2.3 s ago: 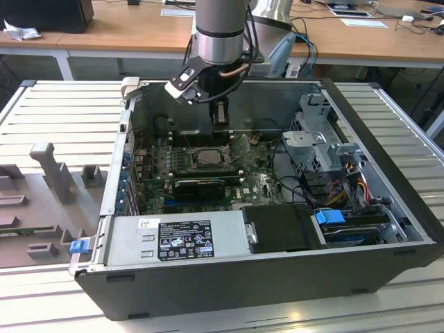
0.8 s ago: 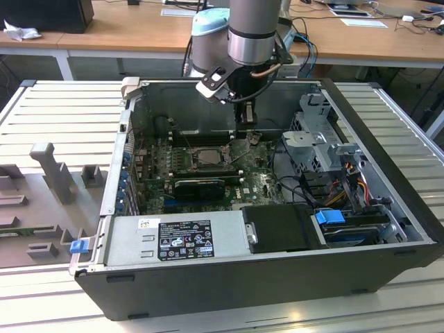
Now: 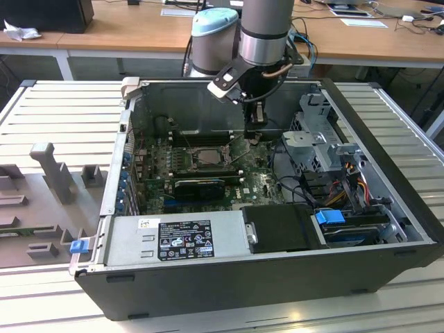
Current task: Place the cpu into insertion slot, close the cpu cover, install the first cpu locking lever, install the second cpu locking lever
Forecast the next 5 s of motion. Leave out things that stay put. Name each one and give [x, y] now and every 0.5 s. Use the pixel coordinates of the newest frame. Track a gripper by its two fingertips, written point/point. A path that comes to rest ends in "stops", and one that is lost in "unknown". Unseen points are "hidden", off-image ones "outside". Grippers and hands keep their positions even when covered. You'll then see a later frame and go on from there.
metal cpu socket cover: [238, 148] [238, 148] [238, 148] [238, 148] [238, 148] [231, 147] [223, 148] [210, 157] stops
gripper: [248, 139]/[248, 138] [253, 139]/[253, 138] [258, 139]/[257, 139] [257, 142]/[257, 142] [255, 142]/[255, 142] [242, 143]/[242, 143] [230, 143]/[230, 143] [225, 144]/[225, 144] [223, 149]/[223, 149] [220, 149]/[220, 149] [215, 150]/[215, 149]

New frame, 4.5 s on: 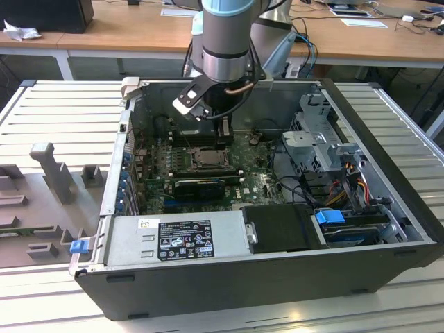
gripper: [220, 149]/[220, 149] [215, 150]/[215, 149] [212, 149]/[212, 149] [211, 149]/[211, 149] [210, 149]/[210, 149] [210, 148]/[210, 148] [210, 147]/[210, 147] [210, 145]/[210, 144] [210, 141]/[210, 141] [210, 137]/[210, 137] [211, 135]/[211, 135]

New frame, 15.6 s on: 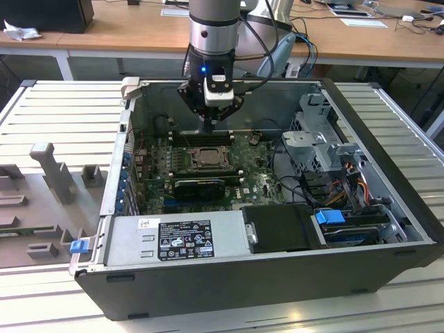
gripper: [209, 132]/[209, 132] [209, 132]/[209, 132] [209, 132]/[209, 132] [208, 132]/[208, 132] [208, 133]/[208, 133] [208, 134]/[208, 134] [206, 134]/[206, 135] [196, 135]/[195, 135] [184, 136]/[184, 136] [175, 136]/[175, 136] [174, 134]/[174, 134]

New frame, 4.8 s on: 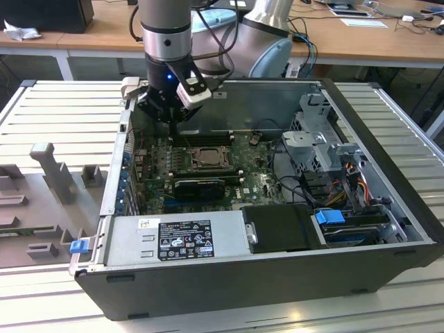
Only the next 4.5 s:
thin metal cpu locking lever: [187, 141] [187, 141] [187, 141] [188, 140] [193, 140] [203, 142] stops
gripper: [174, 136]/[174, 136] [174, 133]/[174, 133] [174, 132]/[174, 132] [177, 131]/[177, 131] [187, 131]/[186, 131] [199, 132]/[199, 132] [203, 131]/[203, 131] [203, 133]/[203, 133] [205, 136]/[205, 136] [207, 136]/[206, 136]

